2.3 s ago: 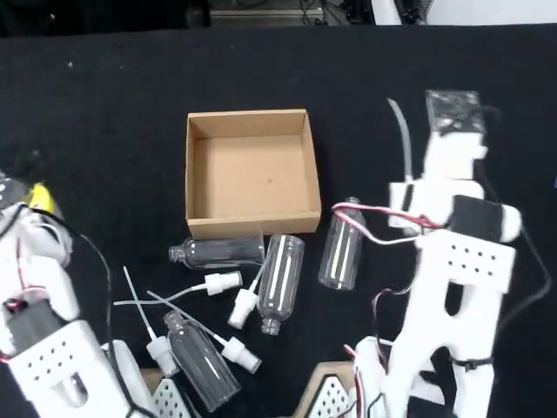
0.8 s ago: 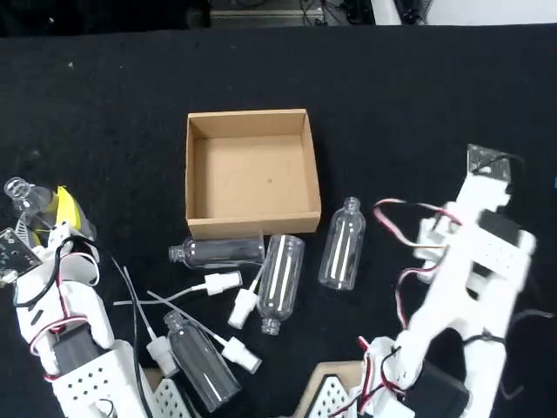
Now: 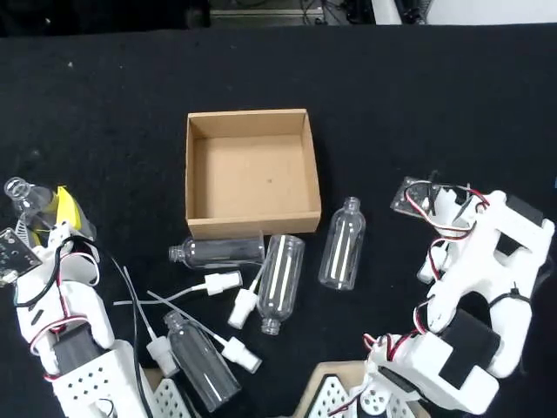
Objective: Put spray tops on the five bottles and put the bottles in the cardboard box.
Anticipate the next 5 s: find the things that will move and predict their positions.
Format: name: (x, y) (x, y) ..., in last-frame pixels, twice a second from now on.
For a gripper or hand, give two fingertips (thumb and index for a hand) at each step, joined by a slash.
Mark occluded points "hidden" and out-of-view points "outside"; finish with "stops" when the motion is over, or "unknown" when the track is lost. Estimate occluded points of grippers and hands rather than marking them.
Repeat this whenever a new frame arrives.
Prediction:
white spray top with tube: (441, 248) (444, 246) (446, 246) (446, 246) (453, 262) (455, 276) (453, 279) (453, 279) hidden (490, 280) (484, 280)
right gripper: (433, 259)/(451, 248) (433, 261)/(452, 242) (438, 263)/(449, 235) (439, 269)/(448, 242) (437, 276)/(447, 256) (435, 279)/(448, 264) (434, 280)/(448, 266) (434, 281)/(447, 264) (463, 278)/(481, 273) (464, 275)/(482, 270) (459, 276)/(476, 268)

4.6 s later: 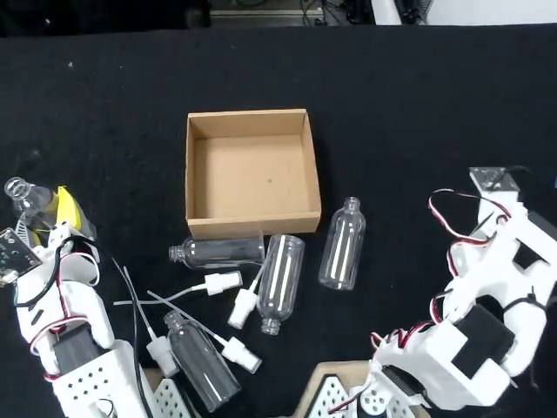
clear plastic bottle: (45, 212) (45, 212) (45, 212) (45, 212) (74, 207) (65, 210) (41, 213) hidden (37, 266) (28, 275) (28, 271)
white spray top with tube: (490, 280) (483, 280) (465, 259) (447, 239) (403, 205) (373, 203) (358, 218) (355, 226) stops
left gripper: (24, 213)/(61, 186) (24, 213)/(61, 186) (24, 213)/(61, 186) (24, 213)/(61, 186) (52, 205)/(92, 186) (43, 207)/(85, 191) (16, 211)/(60, 194) (28, 224)/(70, 208) (20, 253)/(59, 240) (10, 283)/(46, 274) (9, 285)/(44, 277)
right gripper: (462, 274)/(480, 269) (458, 276)/(475, 267) (448, 256)/(467, 249) (439, 235)/(459, 231) (395, 199)/(417, 195) (364, 193)/(385, 190) (348, 203)/(368, 202) (346, 210)/(366, 208) stops

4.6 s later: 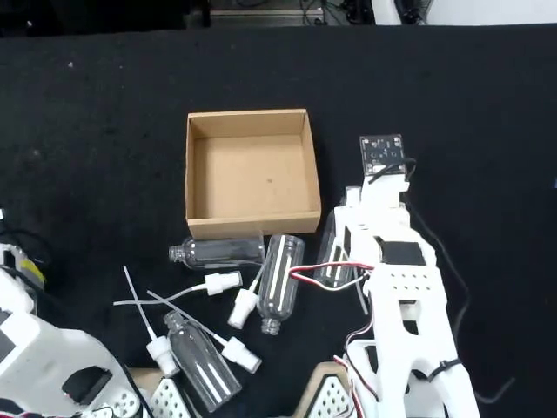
clear plastic bottle: (26, 277) (28, 270) (30, 263) (38, 262) (41, 259) (39, 260) (38, 260) (36, 260) (35, 260) (33, 260) (31, 229)
white spray top with tube: (355, 226) (355, 226) (355, 226) (355, 226) (355, 226) (355, 226) (355, 226) (355, 226) (356, 226) (356, 226) (381, 203)
left gripper: (9, 289)/(44, 280) (10, 284)/(44, 276) (10, 280)/(44, 273) (20, 283)/(57, 275) (25, 280)/(61, 271) (23, 278)/(56, 273) (19, 275)/(51, 273) (17, 272)/(49, 277) (16, 269)/(48, 278) (15, 266)/(47, 276) (15, 229)/(53, 230)
right gripper: (346, 211)/(366, 209) (346, 211)/(366, 209) (346, 211)/(366, 209) (346, 211)/(366, 209) (346, 211)/(366, 209) (346, 211)/(366, 209) (346, 211)/(366, 209) (346, 211)/(366, 209) (346, 211)/(366, 209) (346, 210)/(366, 208) (368, 185)/(395, 187)

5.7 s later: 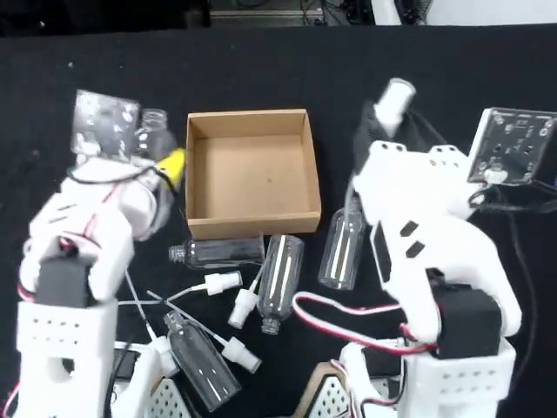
clear plastic bottle: (158, 159) (172, 170) (185, 178) (217, 186) (217, 186) (217, 186) (217, 186) (217, 186) (207, 185) (197, 185) (187, 184)
white spray top with tube: (382, 127) (335, 82) (284, 58) (231, 68) (230, 70) (231, 69) (233, 65) (218, 85) (205, 109) (193, 134) (181, 158)
left gripper: (138, 154)/(183, 150) (150, 151)/(199, 155) (159, 156)/(207, 159) (194, 162)/(241, 178) (194, 163)/(241, 178) (194, 163)/(241, 178) (194, 163)/(242, 176) (194, 163)/(241, 179) (184, 161)/(232, 174) (173, 158)/(223, 170) (163, 156)/(214, 165)
right gripper: (368, 103)/(406, 110) (317, 59)/(362, 61) (261, 37)/(314, 37) (211, 50)/(259, 46) (210, 52)/(258, 47) (210, 51)/(258, 46) (211, 46)/(262, 41) (196, 70)/(240, 64) (243, 94)/(288, 91) (289, 119)/(335, 119) (336, 144)/(383, 146)

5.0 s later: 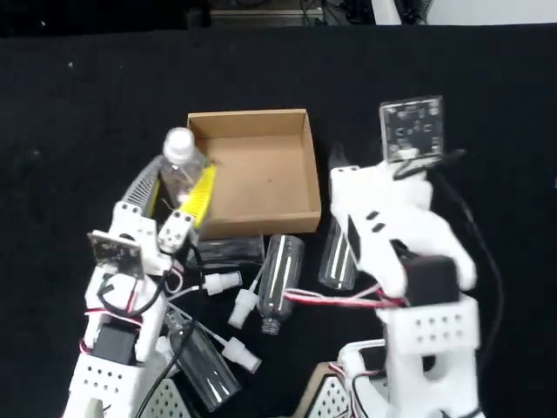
clear plastic bottle: (187, 184) (198, 160) (209, 135) (213, 136) (205, 142) (195, 142) (190, 130) (190, 130) stops
white spray top with tube: (181, 158) (195, 130) (209, 101) (213, 105) (202, 111) (193, 112) (188, 100) (187, 101) (189, 103) (191, 104) (193, 104)
open cardboard box: (252, 174) (252, 174) (252, 174) (252, 174) (252, 174) (241, 173) (238, 173) (238, 172) stops
left gripper: (163, 156)/(214, 165) (175, 132)/(224, 139) (188, 108)/(233, 113) (194, 110)/(236, 115) (186, 119)/(226, 121) (176, 119)/(216, 122) (171, 105)/(211, 107) (171, 106)/(211, 108) (173, 107)/(212, 109) (174, 106)/(217, 109) (175, 106)/(227, 112)
right gripper: (336, 144)/(383, 146) (330, 162)/(368, 165) (324, 179)/(353, 183) (323, 183)/(350, 186) stops

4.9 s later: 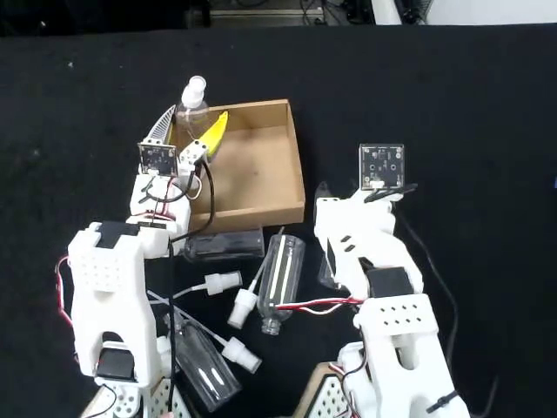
left gripper: (175, 105)/(227, 111) (176, 106)/(229, 112) (176, 107)/(229, 114) (170, 92)/(225, 100) (166, 71)/(224, 81) (158, 48)/(221, 57) (66, 66)/(129, 65) (89, 151)/(139, 139) (103, 179)/(148, 164) (107, 189)/(150, 174) (111, 200)/(152, 184)
right gripper: (323, 183)/(350, 186) (323, 183)/(350, 186) (323, 183)/(350, 186) (323, 183)/(350, 186) (323, 183)/(350, 186) (323, 183)/(350, 186) (323, 183)/(350, 186) (325, 183)/(352, 185) (317, 188)/(344, 187) (306, 193)/(333, 191) (295, 199)/(322, 194)
human hand: (159, 416)/(169, 414) (158, 416)/(168, 413) (146, 416)/(161, 411) (132, 416)/(148, 407) (122, 416)/(136, 407) outside outside outside outside outside outside

